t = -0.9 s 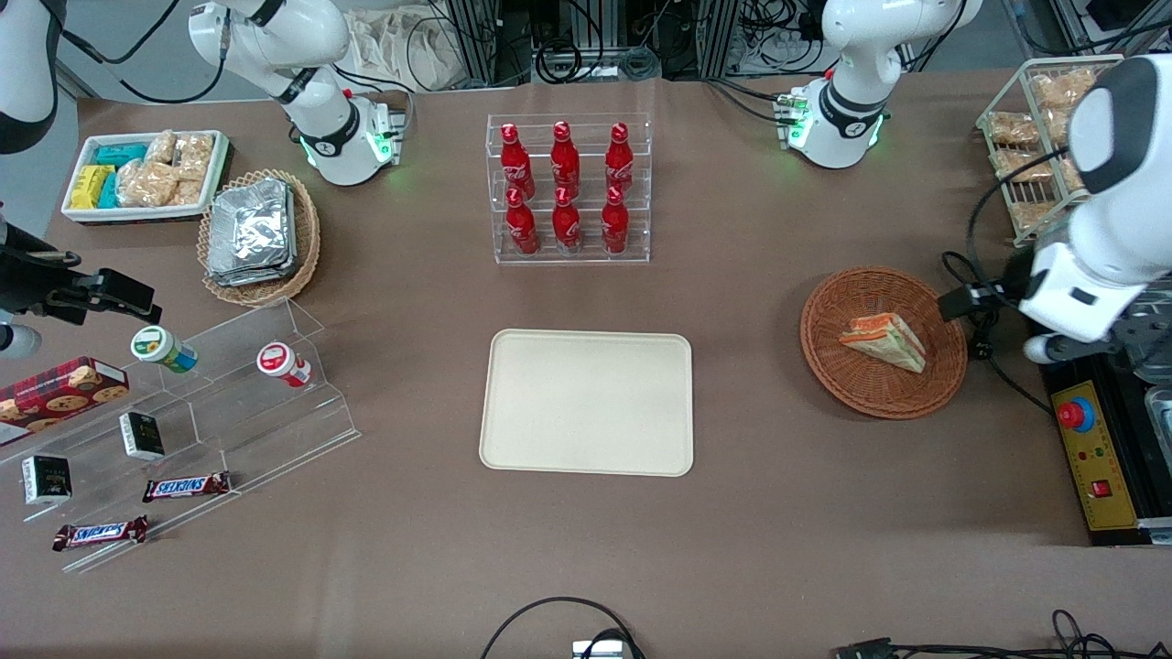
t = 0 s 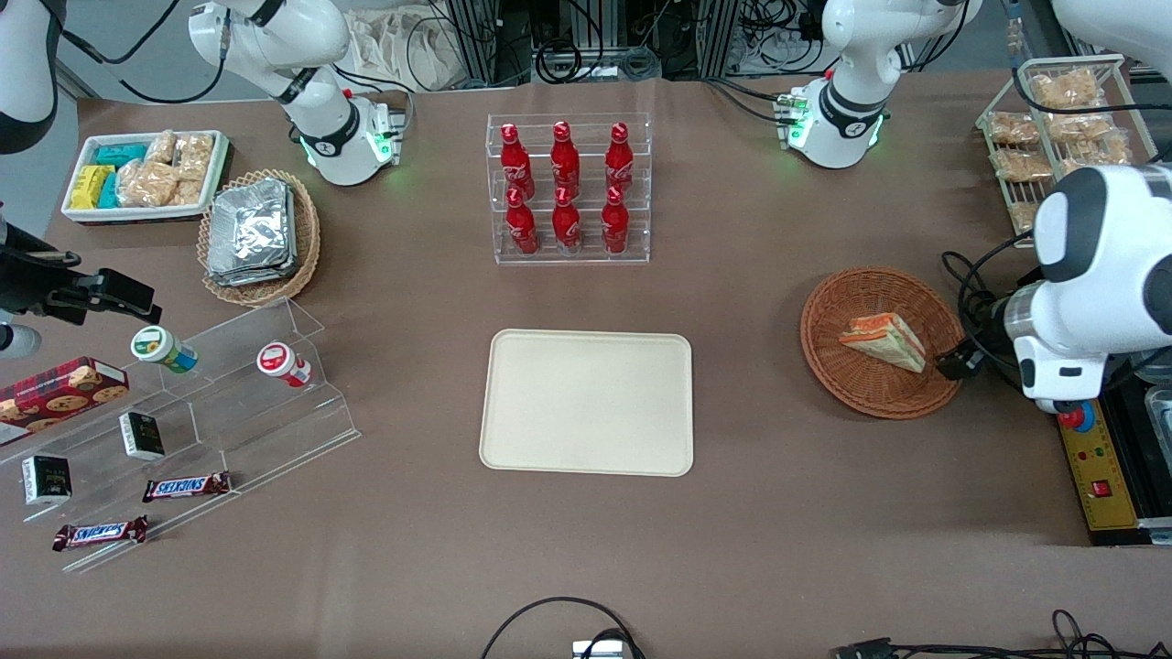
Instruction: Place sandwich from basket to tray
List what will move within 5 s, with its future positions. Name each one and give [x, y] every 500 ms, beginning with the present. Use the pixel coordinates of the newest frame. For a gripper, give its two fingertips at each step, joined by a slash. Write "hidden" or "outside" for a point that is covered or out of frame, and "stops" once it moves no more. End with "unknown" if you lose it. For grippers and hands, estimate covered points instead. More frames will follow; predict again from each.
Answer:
gripper: [942, 357]/[985, 316] [939, 360]/[958, 311] [911, 352]/[922, 305] [897, 354]/[903, 307] [890, 360]/[895, 314] [877, 353]/[880, 331] [893, 337]/[897, 328] [855, 329]/[863, 320] [710, 343]/[721, 339] [652, 349]/[662, 348] [647, 362]/[656, 362]

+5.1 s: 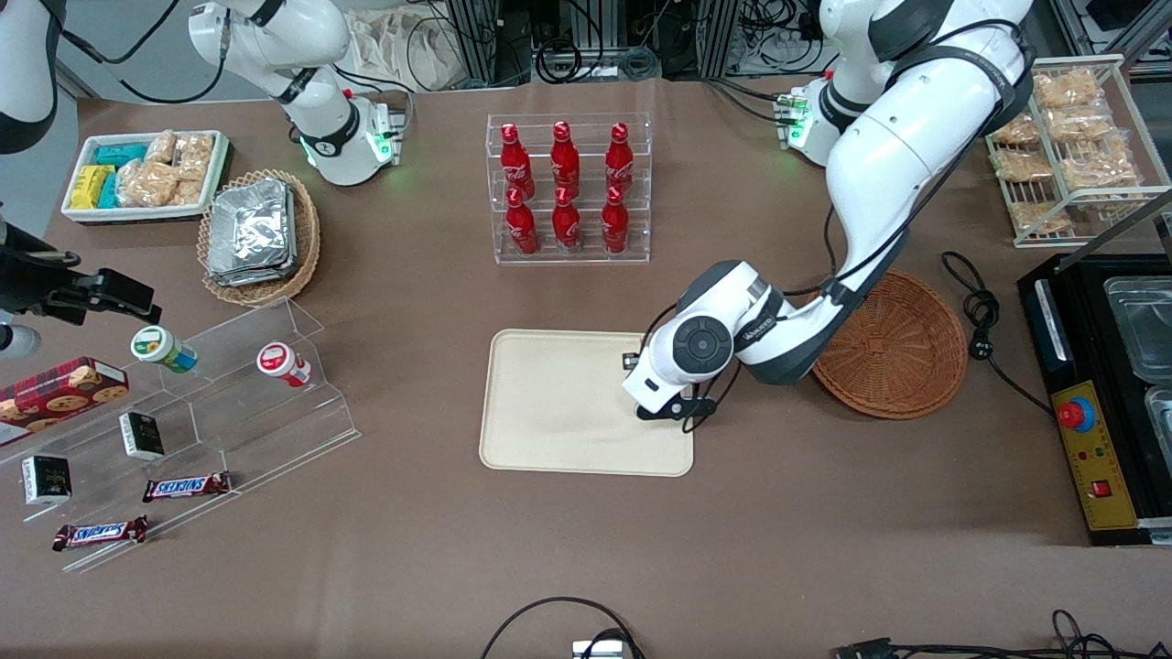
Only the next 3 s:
gripper: [648, 363]/[656, 362] [648, 376]/[671, 375] [656, 375]/[707, 371] [729, 355]/[787, 340] [768, 356]/[827, 340] [895, 346]/[962, 342] unknown

